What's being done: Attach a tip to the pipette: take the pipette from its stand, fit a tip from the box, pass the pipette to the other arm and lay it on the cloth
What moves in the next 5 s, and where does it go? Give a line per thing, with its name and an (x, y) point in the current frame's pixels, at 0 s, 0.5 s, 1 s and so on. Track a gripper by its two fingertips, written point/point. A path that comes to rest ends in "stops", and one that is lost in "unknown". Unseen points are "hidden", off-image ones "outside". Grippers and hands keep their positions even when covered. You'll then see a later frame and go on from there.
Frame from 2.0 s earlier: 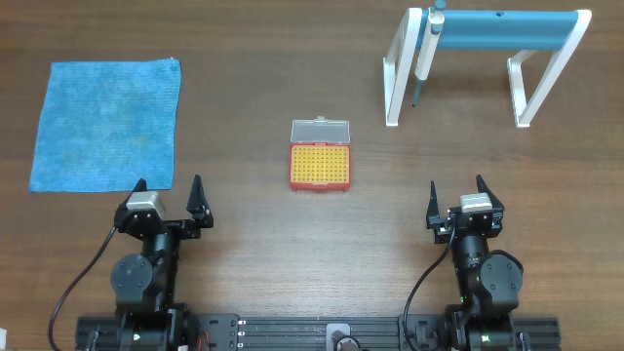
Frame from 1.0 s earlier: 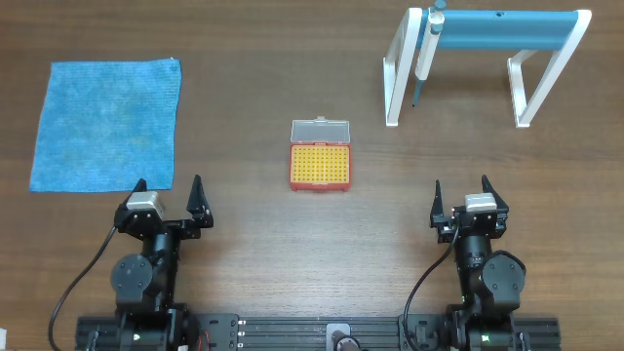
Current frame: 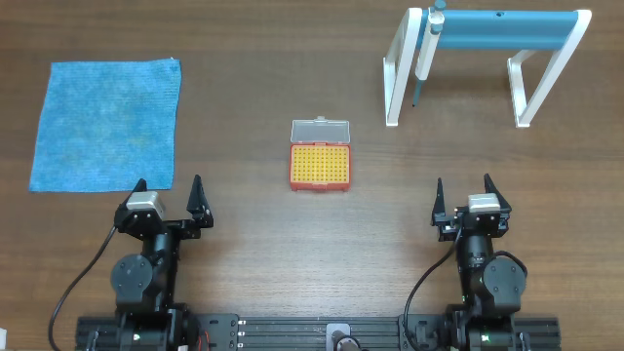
white and blue pipette: (427, 51) (427, 51) (427, 51) (427, 51) (428, 51) (437, 50) (431, 53) (426, 67) (353, 103) (314, 112) (308, 112)
right gripper: (440, 177)/(487, 174) (436, 140)/(482, 137) (421, 81)/(466, 75) (419, 64)/(461, 59) (418, 57)/(461, 52) (425, 54)/(451, 54) (417, 56)/(440, 56) (409, 70)/(433, 71) (335, 110)/(361, 107) (299, 121)/(322, 115) (293, 122)/(316, 115)

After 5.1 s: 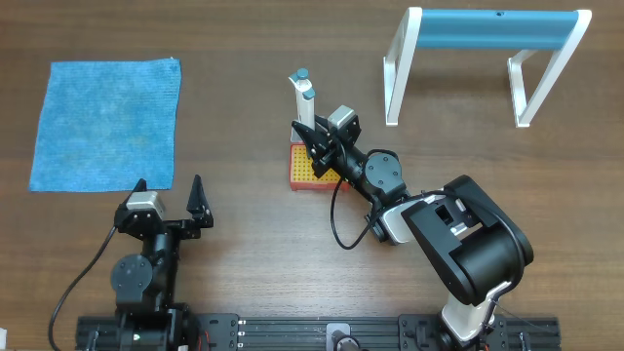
white and blue pipette: (306, 112) (304, 111) (303, 111) (302, 112) (299, 116) (295, 120) stops
right gripper: (292, 122)/(315, 115) (291, 121)/(313, 114) (290, 121)/(311, 114) (289, 122)/(310, 115) (287, 125)/(307, 116) (284, 129)/(303, 119) stops

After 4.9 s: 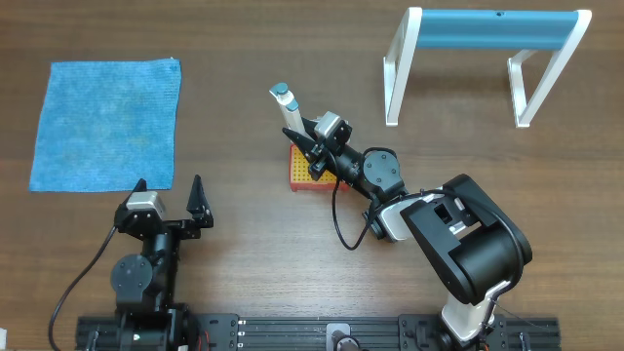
white and blue pipette: (293, 120) (293, 120) (293, 121) (294, 121) (295, 123) (296, 122) (298, 109) (308, 106) (304, 118) (306, 125) (308, 129)
yellow pipette tip: hidden hidden hidden hidden hidden hidden hidden (327, 164) (324, 189) (315, 214) (311, 222)
left gripper: (142, 178)/(198, 175) (142, 178)/(198, 175) (142, 178)/(198, 175) (142, 178)/(198, 175) (142, 178)/(198, 175) (142, 178)/(198, 175) (142, 178)/(198, 175) (142, 178)/(198, 175) (142, 178)/(198, 175) (187, 185)/(212, 177) (197, 182)/(194, 165)
right gripper: (282, 129)/(301, 118) (282, 130)/(301, 119) (283, 130)/(301, 120) (283, 131)/(301, 120) (284, 133)/(302, 122) (284, 130)/(303, 120) (283, 114)/(305, 103) (291, 116)/(316, 100) (290, 138)/(311, 122) (290, 145)/(303, 137) (291, 146)/(302, 140)

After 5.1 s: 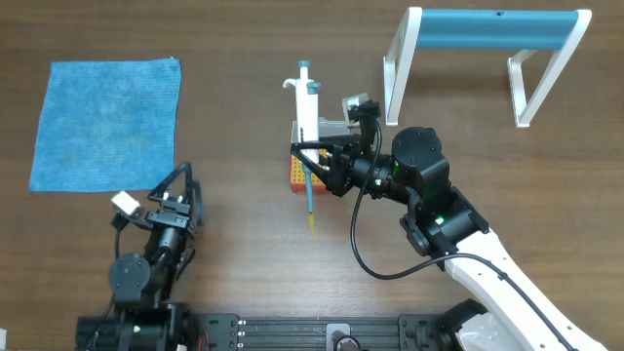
white and blue pipette: (308, 130) (308, 131) (309, 133) (304, 135) (297, 138) (269, 138) (159, 130) (102, 119) (91, 117) (94, 117) (98, 116)
yellow pipette tip: (311, 222) (312, 224) (313, 227) (313, 228) (312, 229) (292, 226) (194, 213) hidden hidden hidden hidden
left gripper: (197, 181)/(188, 162) (223, 113)/(220, 88) (277, 133)/(284, 120) (289, 130)/(298, 122) (292, 122)/(300, 115) (270, 115)/(278, 109) (155, 109)/(163, 103) (105, 96)/(105, 90) (98, 96)/(89, 93) (102, 92)/(83, 90) (106, 87)/(78, 85)
right gripper: (291, 146)/(302, 140) (291, 147)/(302, 141) (294, 150)/(303, 144) (292, 155)/(302, 151) (290, 160)/(300, 161) (294, 161)/(303, 164) (324, 142)/(326, 148) (316, 145)/(315, 151) (305, 143)/(304, 148) (313, 134)/(312, 140) (324, 124)/(324, 130)

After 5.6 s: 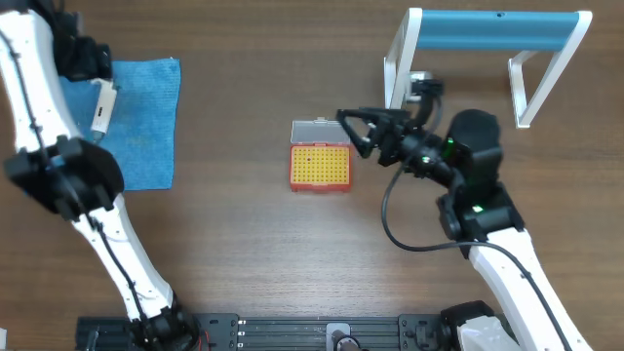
left gripper: (110, 81)/(72, 78) (98, 68)/(79, 75) (101, 185)/(177, 185) (126, 245)/(185, 233) (122, 244)/(180, 228) (118, 196)/(182, 191) (127, 160)/(190, 162) (139, 174)/(197, 171) (143, 177)/(199, 175) stops
right gripper: (338, 112)/(338, 119) (389, 119)/(422, 107) (423, 201)/(473, 185) (421, 249)/(471, 231) (425, 248)/(476, 233) (427, 248)/(479, 234) (427, 248)/(479, 234) (427, 248)/(479, 234) (427, 248)/(479, 234) (434, 210)/(487, 200) (439, 174)/(492, 168)

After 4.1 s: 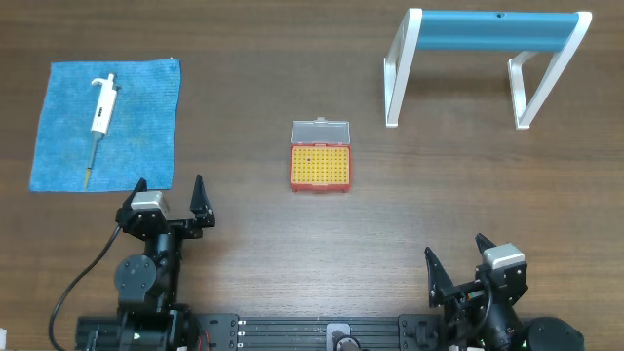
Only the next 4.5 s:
right gripper: (427, 248)/(479, 234) (436, 201)/(488, 192) (437, 176)/(489, 170) (432, 180)/(481, 175) stops

